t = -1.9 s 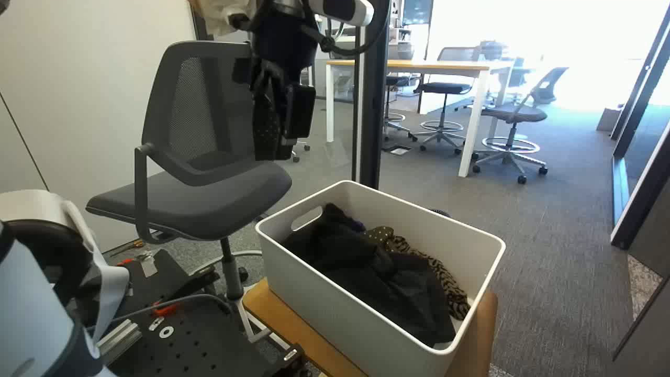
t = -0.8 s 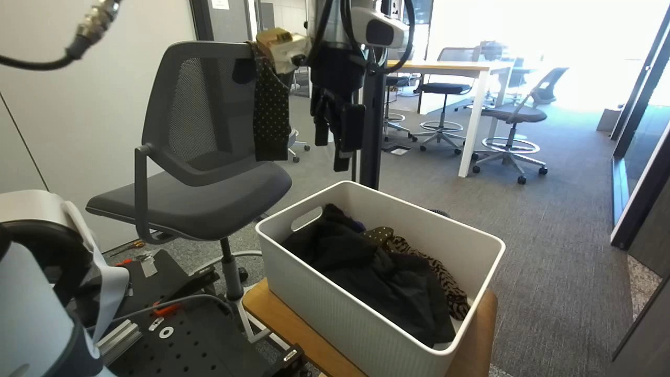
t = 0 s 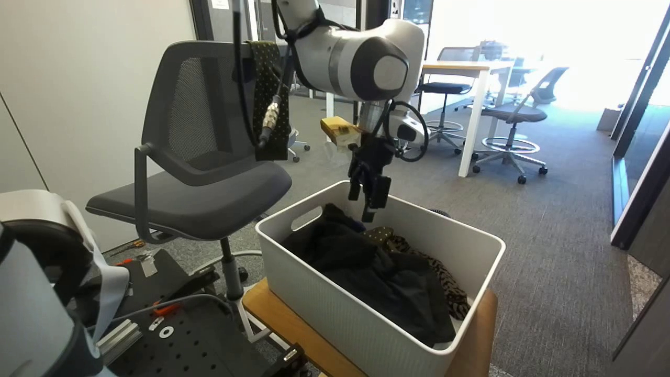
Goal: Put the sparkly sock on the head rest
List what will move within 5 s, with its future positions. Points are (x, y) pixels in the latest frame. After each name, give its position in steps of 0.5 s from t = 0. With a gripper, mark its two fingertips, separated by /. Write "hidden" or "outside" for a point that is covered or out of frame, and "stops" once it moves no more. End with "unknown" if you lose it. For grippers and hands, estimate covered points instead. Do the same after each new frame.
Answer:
dark sparkly sock with gold dots: (377, 237) (377, 237) (377, 237) (377, 237) (378, 238) (377, 226) (356, 163) (333, 95) (307, 37) (291, 26) (270, 29)
gripper: (365, 221)/(352, 201) (382, 238)/(369, 218) (388, 249)/(375, 228) (382, 252)/(372, 237) (377, 248)/(374, 244) (378, 224)/(377, 221) (375, 162)/(373, 160) (351, 74)/(348, 73) outside outside (270, 2)/(267, 3)

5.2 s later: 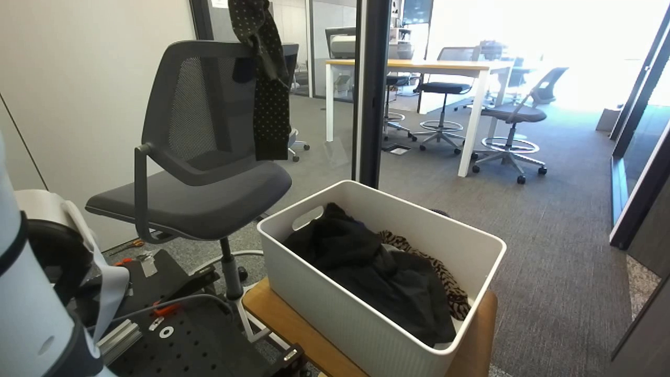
dark sparkly sock with gold dots: (259, 30) (252, 26) (259, 28) (258, 33) (258, 36) (260, 42) (259, 51) (257, 73) stops
gripper: (252, 2)/(249, 3) outside outside (255, 7)/(254, 8) (258, 10)/(258, 11) (260, 2)/(258, 11) outside/(265, 6) outside outside outside outside/(324, 13)

